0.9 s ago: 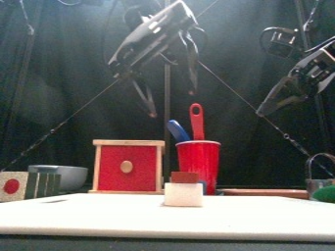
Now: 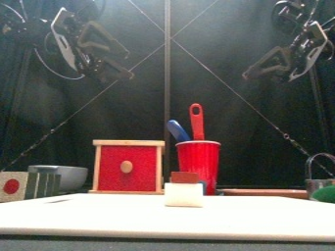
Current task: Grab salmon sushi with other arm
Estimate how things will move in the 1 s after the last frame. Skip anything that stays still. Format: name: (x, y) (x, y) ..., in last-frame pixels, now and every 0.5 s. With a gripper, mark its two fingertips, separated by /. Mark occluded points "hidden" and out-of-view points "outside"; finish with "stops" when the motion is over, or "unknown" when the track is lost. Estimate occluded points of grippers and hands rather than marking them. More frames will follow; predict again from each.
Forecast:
left gripper: (132, 77)/(128, 55) (131, 77)/(128, 57) (126, 94)/(124, 79)
right gripper: (244, 75)/(245, 78) (219, 58)/(220, 88) (211, 102)/(246, 138)

